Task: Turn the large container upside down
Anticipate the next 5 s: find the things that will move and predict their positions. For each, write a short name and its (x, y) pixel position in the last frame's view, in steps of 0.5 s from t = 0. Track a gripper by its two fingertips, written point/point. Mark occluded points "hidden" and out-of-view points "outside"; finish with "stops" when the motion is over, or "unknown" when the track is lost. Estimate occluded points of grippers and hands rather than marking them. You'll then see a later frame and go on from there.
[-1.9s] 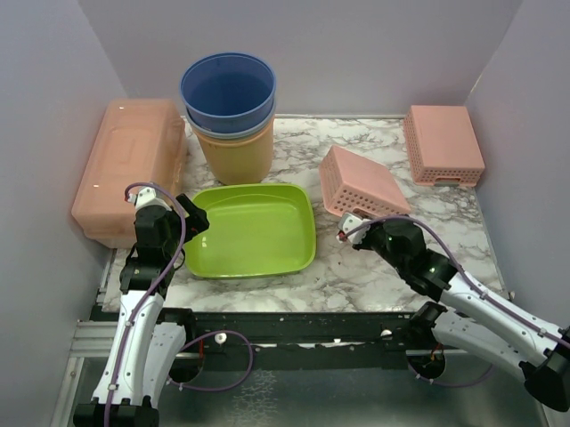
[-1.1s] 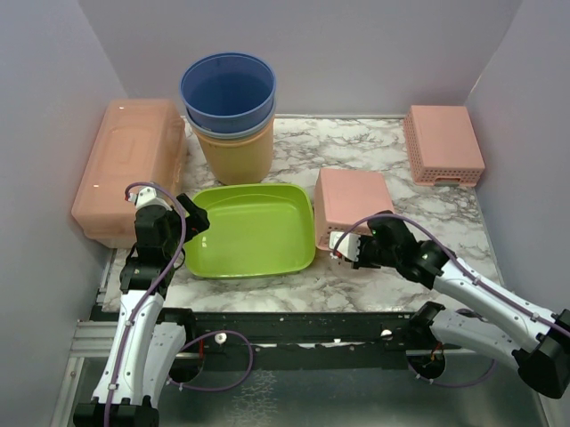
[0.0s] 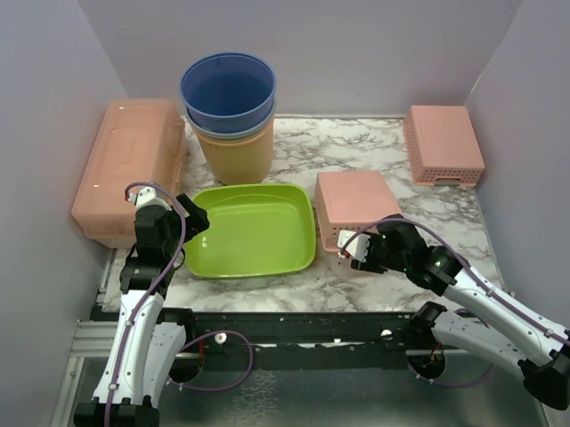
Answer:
pink perforated basket: (357, 211) (352, 209) (347, 207) (348, 207) (349, 207) (351, 208) (364, 204) (376, 199) (380, 195) (384, 191) (387, 189)
robot's right gripper: (361, 258)/(364, 242) (364, 257)/(371, 236) (346, 223)/(374, 212) (327, 204)/(357, 208) (320, 209)/(352, 208) (321, 217)/(351, 212) (339, 222)/(369, 217) (351, 199)/(381, 199) (355, 181)/(384, 187) (359, 176)/(388, 181) (368, 173)/(396, 188)

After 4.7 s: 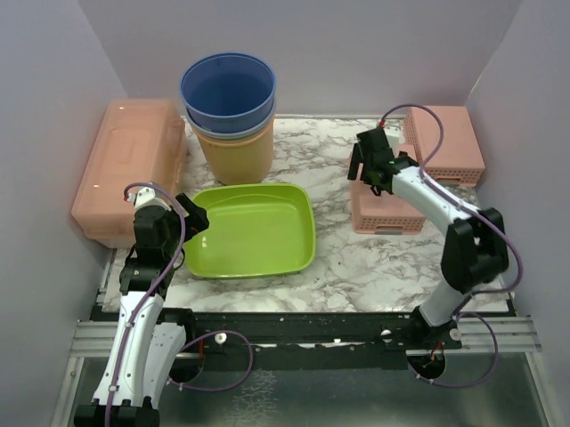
pink perforated basket: (387, 189) (387, 189) (387, 189) (385, 178) (382, 165) (381, 157) (380, 153) (379, 148) stops
robot's right gripper: (359, 174)/(389, 180) (372, 207)/(394, 226) (367, 202)/(387, 224) (368, 179)/(388, 201) (366, 172)/(385, 194) (371, 160)/(388, 183) (369, 153)/(386, 174) (363, 157)/(382, 176) (358, 152)/(380, 168) (318, 128)/(343, 133) (325, 144)/(351, 144)

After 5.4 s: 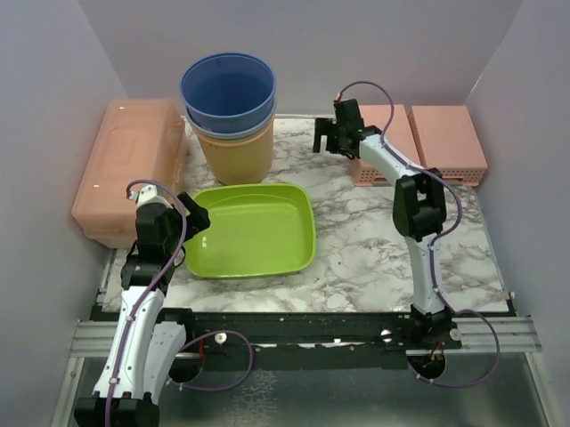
large green tub: (250, 230) (250, 230) (250, 230) (250, 230) (250, 230) (250, 230) (257, 228) (268, 229) (271, 229) stops
robot's right gripper: (314, 149)/(339, 150) (310, 184)/(330, 187) (315, 220)/(325, 225) (310, 231)/(315, 236) (310, 236)/(312, 239) (310, 237)/(310, 237) (328, 232)/(328, 232) (333, 243)/(335, 245) (330, 239)/(334, 244) (331, 230)/(334, 236) (329, 234)/(329, 235)

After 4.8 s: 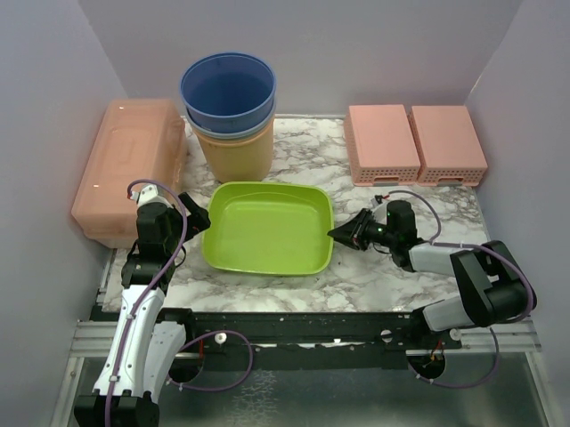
large green tub: (268, 229) (279, 224) (291, 219) (297, 214) (304, 209) (299, 202) (287, 199) (281, 200) (274, 202) (279, 203) (289, 205)
robot's right gripper: (329, 234)/(330, 236) (331, 234)/(331, 234) (355, 218)/(355, 218) (363, 209)/(363, 209) (367, 196)/(367, 196) (341, 171)/(341, 171) (310, 171)/(310, 171) (295, 182)/(295, 182) (293, 182)/(293, 182) (293, 184)/(293, 183) (307, 174)/(307, 174)

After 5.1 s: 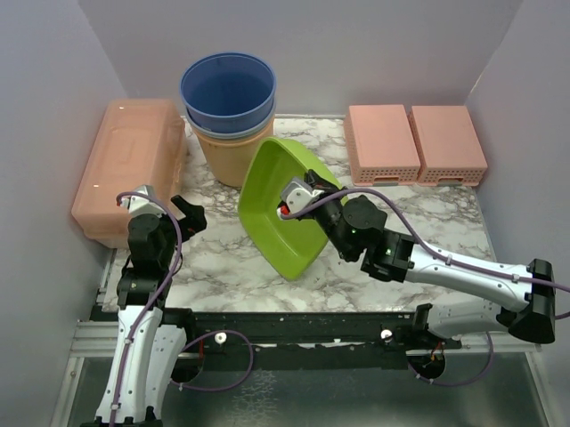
large green tub: (291, 206) (314, 216) (337, 226) (337, 226) (333, 225) (331, 215) (328, 202) (323, 193) (318, 186) (310, 177) (300, 182)
robot's left gripper: (173, 220)/(200, 206) (174, 220)/(201, 207) (180, 221)/(207, 209) (195, 225)/(221, 216) (197, 226)/(223, 217) (197, 226)/(223, 216) (192, 222)/(218, 212) (187, 220)/(213, 210) (185, 220)/(211, 209) stops
robot's right gripper: (307, 170)/(307, 170) (304, 164)/(304, 164) (343, 186)/(350, 184) (396, 204)/(415, 216) (382, 213)/(393, 221) (383, 220)/(384, 220) (401, 197)/(401, 198) (378, 182)/(378, 182) (373, 167)/(373, 166) (348, 159)/(349, 158) (329, 174)/(329, 174)

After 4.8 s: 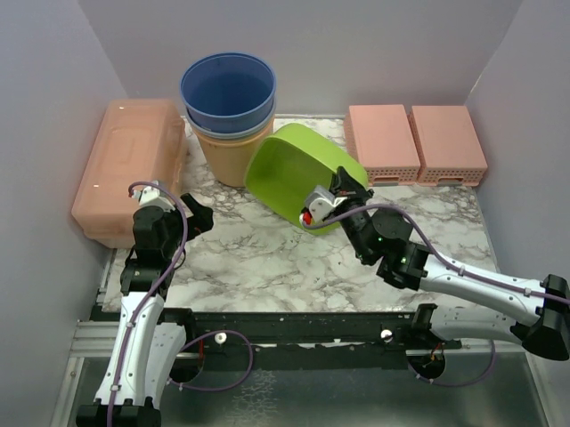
large green tub: (305, 177) (294, 188) (287, 201) (283, 212) (280, 222) (279, 229) (280, 235) (280, 241) stops
robot's left gripper: (183, 219)/(210, 208) (182, 219)/(209, 208) (179, 219)/(206, 207) (175, 221)/(202, 207) (175, 221)/(201, 207) (173, 222)/(200, 208) (174, 222)/(200, 208) (174, 223)/(201, 209) (179, 225)/(206, 211) (196, 231)/(221, 220) (224, 236)/(247, 228)
robot's right gripper: (336, 167)/(336, 167) (322, 181)/(322, 181) (307, 203)/(307, 203) (301, 225)/(301, 224) (297, 245)/(298, 245) (304, 270)/(304, 270) (306, 279)/(306, 279) (309, 293)/(308, 292) (304, 293)/(304, 284) (309, 227)/(334, 216) (306, 233)/(327, 232)

